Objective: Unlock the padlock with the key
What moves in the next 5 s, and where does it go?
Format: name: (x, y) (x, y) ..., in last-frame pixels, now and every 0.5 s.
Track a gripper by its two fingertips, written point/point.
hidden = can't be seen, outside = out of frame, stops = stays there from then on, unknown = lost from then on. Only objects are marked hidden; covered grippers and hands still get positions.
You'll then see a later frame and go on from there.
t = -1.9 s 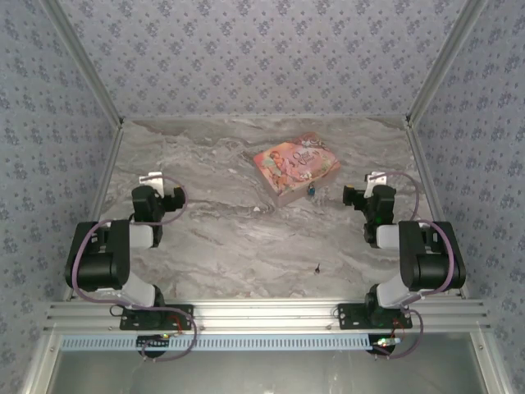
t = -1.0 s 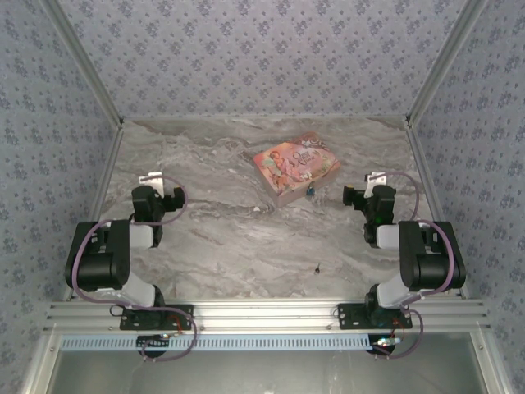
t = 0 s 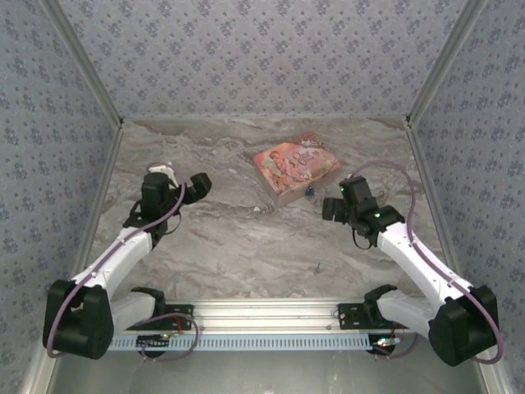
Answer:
small metal key: (317, 269) (317, 269) hidden hidden hidden hidden (295, 206) (288, 203) (282, 196) stops
robot's left gripper: (184, 187)/(206, 177) (210, 197)/(232, 188) (210, 193)/(232, 185) (210, 193)/(232, 185) (208, 193)/(231, 185) (215, 178)/(236, 174) (242, 156)/(250, 160) (269, 169)/(273, 174) (284, 176)/(286, 181) (287, 179)/(287, 179) (287, 181)/(287, 181)
robot's right gripper: (330, 206)/(358, 210) (313, 257)/(331, 258) (314, 268)/(325, 270) (318, 272)/(322, 272) (319, 271)/(320, 271) (311, 233)/(311, 233) (298, 207)/(298, 207) (290, 205)/(290, 205) (284, 196)/(284, 196) (284, 191)/(284, 191) (287, 192)/(290, 186)

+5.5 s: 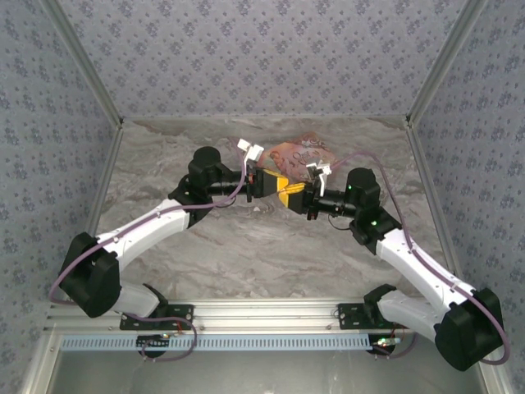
robot's right gripper: (280, 195)/(281, 193) (281, 193)/(281, 193) (282, 193)/(283, 191) (286, 188)/(289, 183) (277, 192)/(280, 187) (282, 191)/(287, 181) (276, 194)/(279, 187) (276, 191)/(279, 184) (280, 195)/(285, 187) (276, 194)/(280, 188) (275, 191)/(278, 186)

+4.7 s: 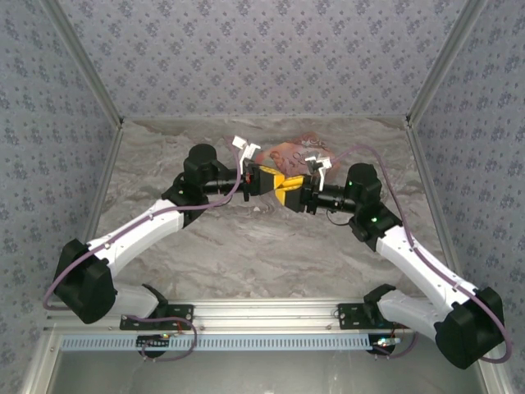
small blue padlock: hidden hidden hidden hidden hidden hidden (311, 190) (311, 190) (311, 190) (301, 194) (277, 201)
pink illustrated box: (296, 168) (296, 168) (296, 168) (296, 168) (296, 168) (296, 168) (296, 168) (296, 168) (296, 168) (290, 170) (277, 175)
robot's left gripper: (283, 178)/(283, 178) (283, 177)/(283, 177) (282, 178)/(282, 178) (281, 179)/(281, 179) (281, 179)/(281, 179) (274, 171)/(280, 178) (252, 171)/(271, 175) (260, 191)/(280, 185) (263, 197)/(281, 188) (259, 198)/(273, 190) (231, 197)/(244, 188)
robot's right gripper: (276, 192)/(280, 186) (276, 190)/(278, 186) (276, 189)/(278, 187) (277, 190)/(278, 189) (277, 191)/(278, 190) (281, 190)/(281, 189) (296, 193)/(297, 193) (318, 207)/(318, 207) (319, 210)/(320, 210) stops

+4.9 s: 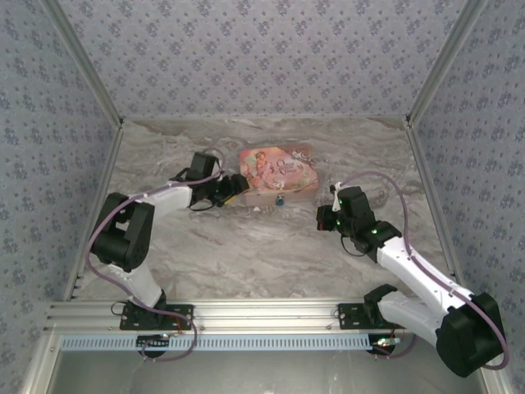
small blue padlock: (280, 200) (262, 205) (262, 205) (262, 205) (261, 205) (260, 204) (259, 204) hidden hidden hidden hidden
pink illustrated box: (278, 175) (267, 178) (267, 178) (267, 178) (266, 178) (265, 177) (266, 176) (267, 175) stops
robot's left gripper: (234, 198)/(247, 188) (216, 196)/(231, 188) (231, 200)/(247, 202) (245, 206)/(258, 211) (250, 210)/(262, 215) (256, 208)/(267, 212) (258, 206)/(266, 208) (259, 205)/(264, 206) stops
robot's right gripper: (319, 212)/(319, 212) (315, 210)/(315, 210) (300, 195)/(300, 195) (293, 189)/(293, 189) stops

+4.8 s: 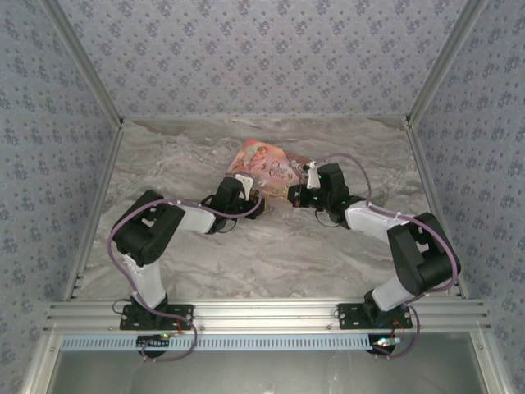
small metal key: hidden hidden hidden (279, 220) (277, 215) (276, 211) (274, 208) (273, 207) hidden hidden (273, 206)
robot's right gripper: (287, 193)/(287, 193) (297, 192)/(298, 192) (291, 227)/(291, 227) (278, 221)/(278, 221) (278, 215)/(279, 215) (277, 212)/(278, 212) (276, 210)/(276, 210) (275, 210)/(275, 210) (273, 206)/(273, 205) (271, 200)/(272, 200) (274, 209)/(274, 209)

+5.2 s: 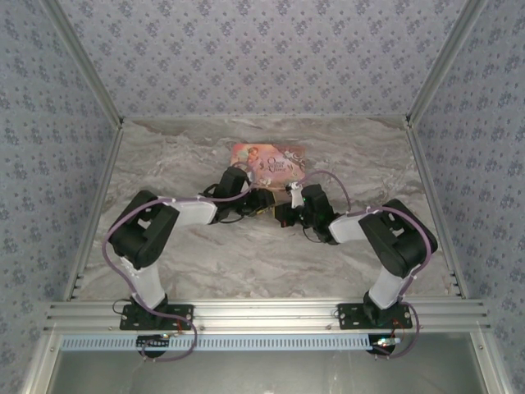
robot's left gripper: (268, 205)/(275, 201) (257, 204)/(267, 196) (262, 202)/(268, 195) (265, 202)/(270, 196) (264, 202)/(271, 195) (266, 202)/(274, 194) (268, 198)/(270, 197) stops
robot's right gripper: (274, 209)/(274, 209) (272, 210)/(272, 210) (271, 210)/(271, 210) (271, 209)/(271, 209) (270, 209)/(270, 209) (269, 208)/(269, 208) (270, 205)/(270, 205) (273, 202)/(282, 205) (289, 199)/(314, 193) (274, 223)/(291, 198) (274, 219)/(282, 202)

